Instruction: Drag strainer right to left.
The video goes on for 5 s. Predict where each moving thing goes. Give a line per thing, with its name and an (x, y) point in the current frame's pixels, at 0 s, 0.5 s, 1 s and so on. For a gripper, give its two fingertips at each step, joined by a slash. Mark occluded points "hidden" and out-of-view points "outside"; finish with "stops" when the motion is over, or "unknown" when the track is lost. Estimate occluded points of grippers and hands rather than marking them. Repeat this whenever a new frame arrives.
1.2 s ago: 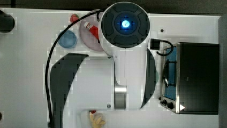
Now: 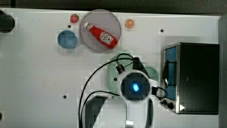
green oval strainer: (122, 76) (122, 76) (122, 76) (120, 76) (116, 76) (104, 73) (91, 76) (82, 76) (74, 76) (67, 76) (59, 77)
gripper: (131, 90)/(121, 73) (120, 87)/(117, 72) (116, 82)/(114, 68) (111, 86)/(110, 72) (104, 85)/(103, 71) (93, 83)/(92, 69) (83, 86)/(82, 72) (76, 83)/(75, 69) (68, 82)/(68, 68) (56, 81)/(56, 67) (49, 83)/(49, 68)

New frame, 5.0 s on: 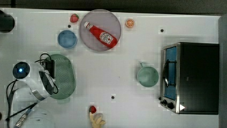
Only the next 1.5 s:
green oval strainer: (60, 77) (51, 78) (51, 78) hidden
gripper: (49, 82)/(50, 68) (42, 84)/(42, 69) (54, 90)/(53, 75) (54, 73)/(47, 53)

